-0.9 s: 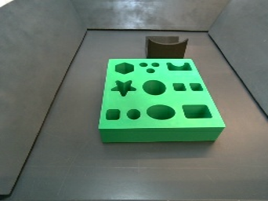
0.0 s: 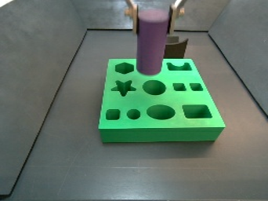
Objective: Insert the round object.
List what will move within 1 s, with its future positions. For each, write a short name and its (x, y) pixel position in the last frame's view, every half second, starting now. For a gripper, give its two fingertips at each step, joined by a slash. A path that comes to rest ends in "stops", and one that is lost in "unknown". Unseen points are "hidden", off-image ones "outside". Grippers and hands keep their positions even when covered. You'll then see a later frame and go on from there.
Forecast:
purple cylinder: (151, 43) (157, 68) (152, 85)
robot gripper: (136, 33)/(170, 34) (144, 60)/(174, 60) (141, 81)/(167, 81)

